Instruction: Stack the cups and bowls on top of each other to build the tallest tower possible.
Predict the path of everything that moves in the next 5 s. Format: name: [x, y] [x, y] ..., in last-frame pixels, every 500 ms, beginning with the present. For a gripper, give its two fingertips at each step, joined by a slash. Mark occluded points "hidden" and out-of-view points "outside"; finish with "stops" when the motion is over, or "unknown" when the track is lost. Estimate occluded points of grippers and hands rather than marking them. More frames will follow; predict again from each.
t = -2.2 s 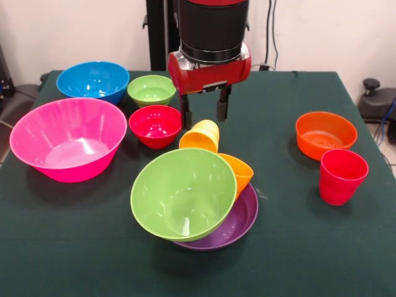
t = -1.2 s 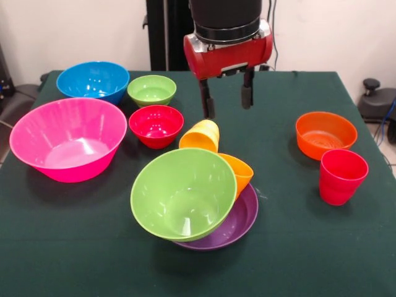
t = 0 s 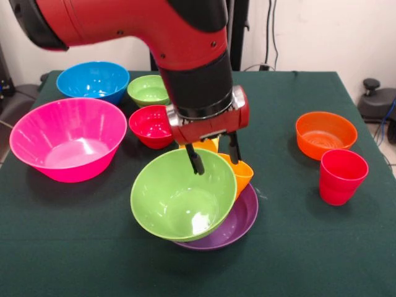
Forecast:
large green bowl: [184, 195] [185, 195] [187, 195] [184, 195] [175, 195] [161, 194] [154, 169] [169, 129] [194, 87] [215, 110] [188, 134]
orange cup: [226, 181] [227, 180] [227, 179] [226, 181] [224, 187] [225, 197] [216, 198] [210, 199] [206, 197] stops
purple plate: [204, 208] [205, 208] [205, 207] [205, 208] [200, 213] [192, 221] [190, 219] stops
gripper: [236, 162]/[209, 170] [247, 163]/[222, 173] [254, 159]/[230, 170] [239, 163]/[215, 173] [216, 163]/[204, 168] [203, 160]/[203, 160] [199, 144]/[199, 144] [196, 88]/[196, 88] [240, 49]/[240, 49] [258, 77]/[258, 77] [227, 110]/[227, 110]

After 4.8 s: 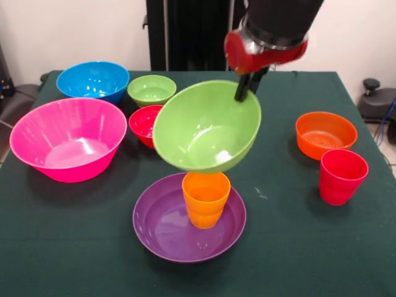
large green bowl: [207, 127] [170, 140] [159, 143] [155, 137] [155, 115] [161, 122] [164, 139] [168, 148] [182, 149] [194, 147] [189, 149]
gripper: [249, 95]/[249, 95] [213, 115]/[213, 115] [201, 119]/[201, 119] [197, 115]/[197, 115] [200, 91]/[200, 91] [210, 95]/[210, 95] [211, 109]/[211, 109] [210, 124]/[210, 124] [223, 125]/[223, 125] [238, 123]/[238, 123] [235, 125]/[235, 125]

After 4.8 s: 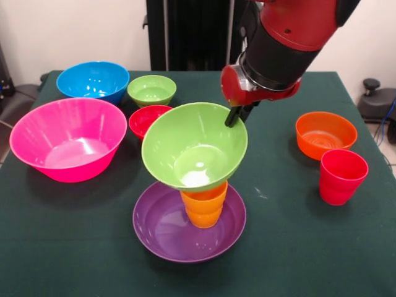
large green bowl: [194, 147] [178, 154] [176, 158] [177, 160] [179, 161] [191, 160] [206, 158] [204, 158] [197, 159] [199, 160] [202, 160]
gripper: [238, 123]/[238, 123] [227, 132]/[227, 132] [224, 147]/[224, 147] [227, 148]/[227, 148] [227, 148]/[227, 148] [234, 147]/[234, 147] [256, 146]/[256, 146] [253, 144]/[253, 144] [245, 146]/[245, 146] [248, 149]/[248, 149] [249, 148]/[249, 148]

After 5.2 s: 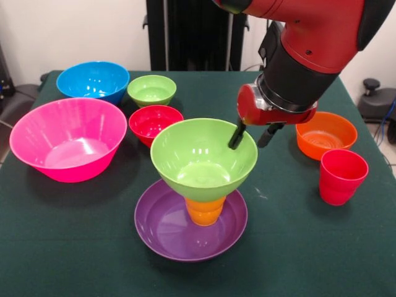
gripper: [252, 147]/[247, 147] [263, 148]/[240, 149] [271, 140]/[247, 141] [319, 59]/[293, 60] [361, 44]/[332, 44] [361, 90]/[334, 90] [354, 118]/[327, 117] [373, 142]/[345, 141] [376, 149]/[348, 149] [372, 158]/[344, 157] [364, 174]/[338, 173]

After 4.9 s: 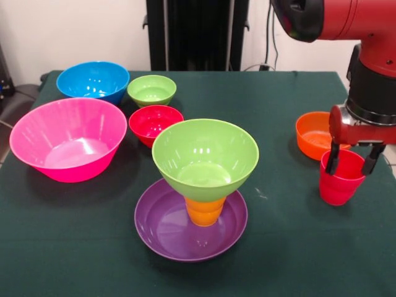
red cup: [342, 176] [342, 176] [342, 176] [342, 176] [342, 176] [341, 176] [334, 171] [330, 169] [334, 171] [337, 174] [337, 174]
gripper: [365, 173]/[339, 172] [362, 175]/[336, 175] [380, 171]/[353, 171] outside/[384, 163] [390, 162]/[365, 161] [366, 162]/[342, 160] [353, 167]/[330, 164] [349, 168]/[327, 166] [352, 166]/[329, 164] [382, 148]/[356, 146] [392, 139]/[363, 137]

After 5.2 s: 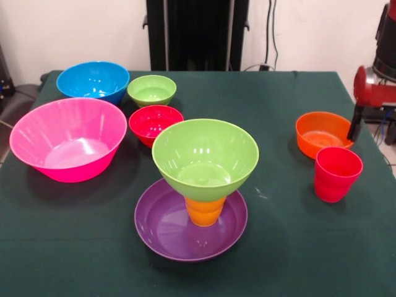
red cup: [337, 174] [337, 174] [334, 173] [331, 173] [328, 173] [321, 175] [319, 167] [310, 133] [317, 93] [305, 67] [246, 72]
gripper: [390, 141]/[361, 139] [377, 156]/[351, 153] [364, 171]/[340, 168] [353, 176]/[330, 173] [349, 178]/[346, 177] [341, 178]/[341, 178] [341, 173]/[341, 173] [335, 142]/[335, 142] [345, 97]/[345, 97] [354, 61]/[354, 61] [286, 64]/[286, 64]

